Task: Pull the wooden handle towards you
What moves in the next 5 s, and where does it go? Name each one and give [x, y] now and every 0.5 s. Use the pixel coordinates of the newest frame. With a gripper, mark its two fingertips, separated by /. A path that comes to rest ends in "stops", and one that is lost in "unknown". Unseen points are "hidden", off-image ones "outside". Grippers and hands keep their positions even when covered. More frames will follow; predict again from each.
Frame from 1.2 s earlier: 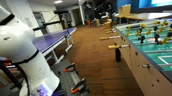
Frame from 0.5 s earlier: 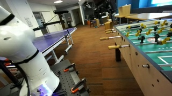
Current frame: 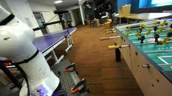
wooden foosball rod handle: [115, 47] [115, 47] [115, 47] [115, 47] [115, 47] [115, 47] [115, 47] [114, 47] [110, 48] [104, 48] [100, 48]
gripper: [114, 21]/[103, 24] [114, 24]/[106, 26] [118, 38]/[113, 36] [119, 43]/[115, 40] [117, 46]/[115, 43] [115, 49]/[114, 45] [116, 50]/[114, 47] [115, 50]/[115, 49] [111, 51]/[111, 51] [104, 52]/[104, 52] [99, 53]/[99, 52]

